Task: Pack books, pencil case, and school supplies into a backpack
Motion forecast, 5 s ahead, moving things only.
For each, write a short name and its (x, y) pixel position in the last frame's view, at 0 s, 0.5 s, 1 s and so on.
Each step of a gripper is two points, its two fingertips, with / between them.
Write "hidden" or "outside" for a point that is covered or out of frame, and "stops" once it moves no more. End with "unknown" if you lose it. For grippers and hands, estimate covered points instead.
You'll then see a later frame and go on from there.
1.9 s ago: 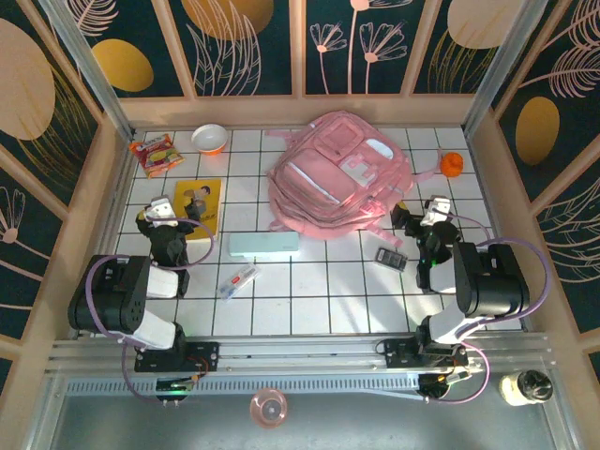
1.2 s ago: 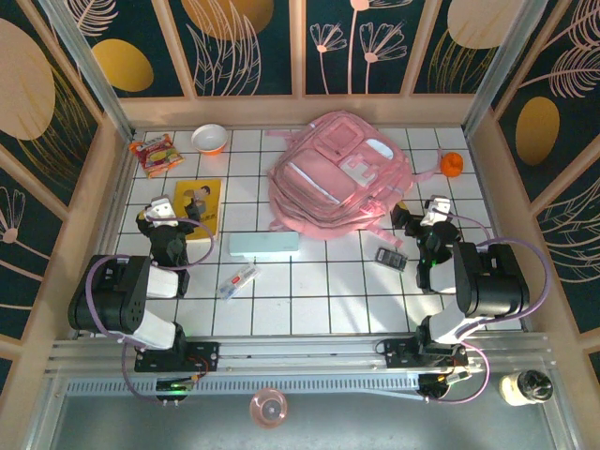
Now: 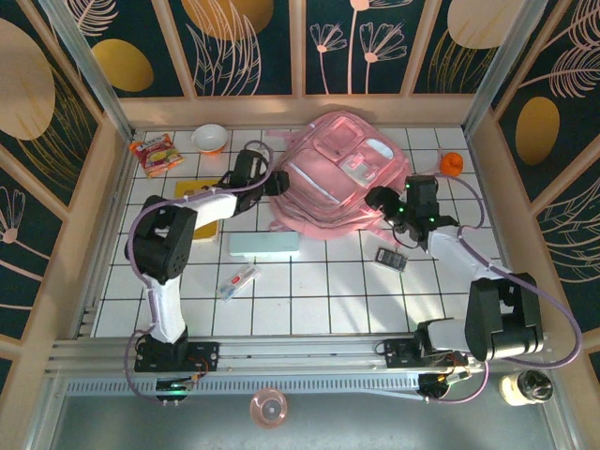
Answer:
pink backpack: (339, 175) (345, 183) (331, 195) (312, 209) (308, 214) (308, 214) (307, 215) (303, 217) stops
light blue pencil case: (264, 245) (266, 245) (262, 248) (252, 253) (244, 257) (244, 258) (242, 260) (236, 265) stops
small clear stationery case with red label: (238, 281) (238, 281) (237, 282) (230, 287) (222, 292) (221, 292) (216, 294) (206, 298) stops
robot's left gripper: (273, 178)/(285, 177) (302, 207)/(310, 208) (303, 242)/(308, 243) (283, 258)/(288, 259) (267, 252)/(281, 252) (280, 238)/(295, 239) (274, 247)/(289, 248) (291, 220)/(305, 236) (312, 230)/(316, 254) (316, 230)/(319, 254) (314, 228)/(315, 229)
robot's right gripper: (370, 199)/(387, 212) (369, 216)/(385, 230) (364, 219)/(381, 231) (345, 237)/(364, 248) (351, 232)/(372, 245) (349, 228)/(367, 240) (328, 249)/(346, 260) (357, 217)/(372, 230) (359, 225)/(375, 238) (359, 226)/(375, 238) (366, 221)/(386, 227)

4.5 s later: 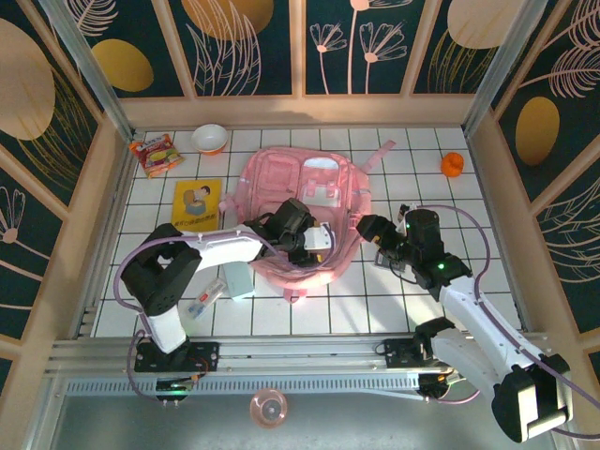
pink backpack: (303, 217) (300, 214) (298, 212) (296, 210) (296, 210) (296, 211) (298, 205) (293, 202) (295, 195) (299, 190) (303, 193)
robot's left gripper: (316, 230)/(319, 254) (314, 228)/(315, 228) (294, 206)/(294, 207) (289, 202)/(290, 203) (290, 204)/(291, 205) (289, 201)/(290, 202) (284, 187)/(285, 187) (287, 186)/(288, 186) (306, 176)/(306, 176) (317, 164)/(318, 164) (319, 164)/(319, 164)
robot's right gripper: (359, 226)/(375, 238) (366, 221)/(386, 227) (372, 214)/(393, 205) (360, 231)/(372, 215) (354, 221)/(360, 208) (357, 213)/(357, 213) (358, 213)/(358, 213) (335, 225)/(335, 225) (326, 233)/(326, 233) (319, 231)/(319, 231) (306, 234)/(313, 237)

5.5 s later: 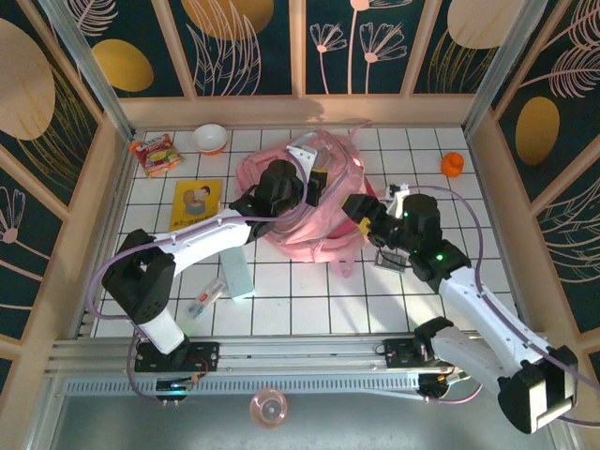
pink backpack: (307, 195) (313, 199) (316, 204) (314, 208) (310, 208) (308, 207) (312, 208) (315, 209) (313, 214) (317, 212) (320, 210)
robot's left gripper: (324, 170)/(324, 170) (330, 174)/(331, 175) (309, 159)/(322, 165) (285, 228)/(297, 229) (290, 246)/(304, 246) (294, 249)/(303, 249) (295, 248)/(296, 248) (268, 247)/(268, 247) (285, 238)/(285, 238) (269, 243)/(284, 246) (268, 250)/(284, 264)
robot's right gripper: (341, 205)/(356, 218) (333, 206)/(342, 213) (330, 210)/(331, 210) (323, 203)/(324, 204) (320, 203)/(320, 203) (319, 202)/(319, 203) (321, 204)/(322, 204) (331, 194)/(332, 196) (313, 212)/(318, 216) (325, 196)/(325, 196) (334, 175)/(335, 175)

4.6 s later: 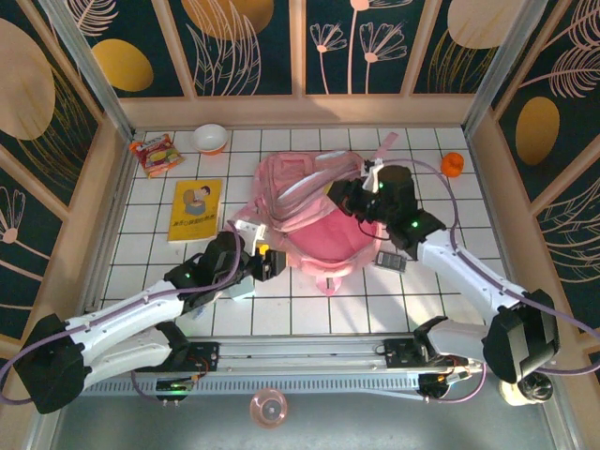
pink backpack: (318, 211) (321, 210) (323, 210) (326, 209) (322, 208) (324, 216) (325, 212) (325, 207) (324, 200) (323, 193) (323, 193)
robot's left gripper: (268, 247)/(285, 253) (268, 247)/(284, 262) (282, 239)/(295, 255) (295, 236)/(299, 242) (281, 231)/(282, 232) (261, 219)/(261, 219) (243, 203)/(258, 203) (232, 206)/(254, 200) (231, 219)/(252, 209) (214, 227)/(231, 211) (177, 217)/(194, 201)
robot's right gripper: (326, 190)/(327, 191) (334, 179)/(334, 179) (331, 182)/(332, 182) (331, 181)/(331, 181) (336, 181)/(336, 181) (340, 172)/(340, 172) (345, 168)/(345, 168) (334, 164)/(335, 164) (339, 199)/(351, 209) (359, 228)/(376, 240) (325, 221)/(343, 227)

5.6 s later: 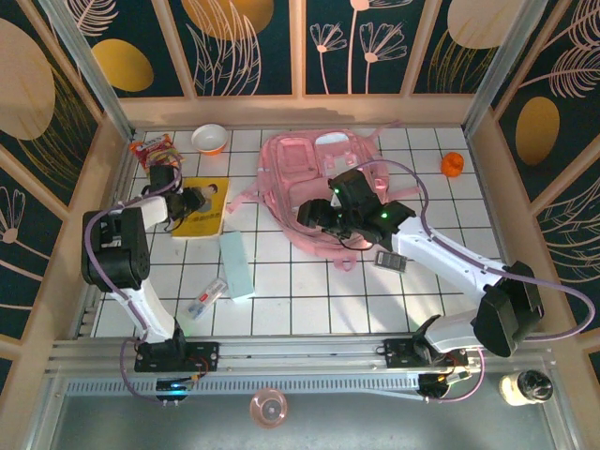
yellow book: (200, 208) (221, 222) (223, 225) (223, 225) (223, 225) (224, 224) (225, 224) (227, 222) (232, 217) (233, 212) (224, 209)
light blue pencil case: (236, 265) (247, 274) (248, 276) stops
robot's left gripper: (193, 207)/(201, 200) (215, 220)/(223, 214) (185, 217)/(196, 206) (171, 223)/(182, 212) (183, 227)/(191, 218) (199, 228)/(206, 221) (199, 225)/(207, 218) (202, 220)/(209, 213) (208, 212)/(214, 205) (228, 218)/(234, 212) (219, 222)/(222, 220)
robot's right gripper: (301, 218)/(318, 223) (295, 217)/(313, 222) (257, 205)/(275, 207) (234, 208)/(251, 207) (238, 223)/(252, 222) (241, 229)/(247, 228) (245, 227)/(248, 227) (247, 227)/(249, 227) (249, 226)/(251, 226) (249, 225)/(251, 226) (247, 218)/(255, 218)

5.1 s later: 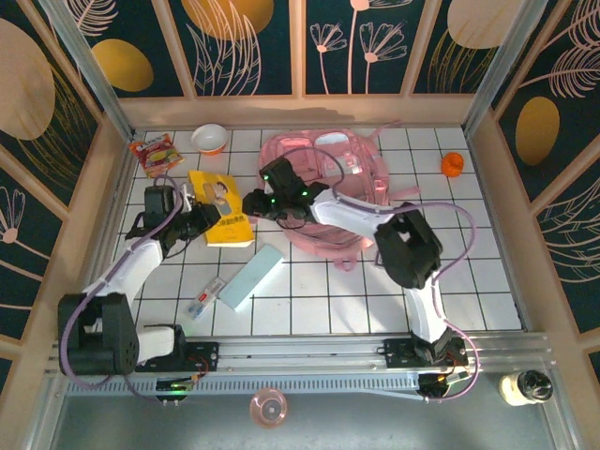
yellow book: (222, 208) (251, 176) (311, 189) (317, 188) (323, 192) (323, 204) (316, 225) (313, 236) (319, 229) (329, 220) (336, 215)
robot's left gripper: (217, 215)/(220, 213) (245, 185)/(247, 185) (300, 197)/(301, 199) (306, 197)/(307, 201) (310, 197)/(310, 201) (273, 175)/(291, 202) (281, 200)/(289, 232) (294, 227)/(294, 227) (285, 222)/(286, 225) (295, 217)/(295, 221) (288, 175)/(301, 200)
robot's right gripper: (246, 209)/(255, 210) (296, 174)/(308, 174) (347, 183)/(367, 175) (336, 209)/(356, 190) (331, 217)/(334, 211) (346, 223)/(348, 220) (344, 246)/(345, 242) (340, 241)/(341, 236) (364, 225)/(387, 201) (360, 234)/(366, 215) (394, 197)/(397, 196)

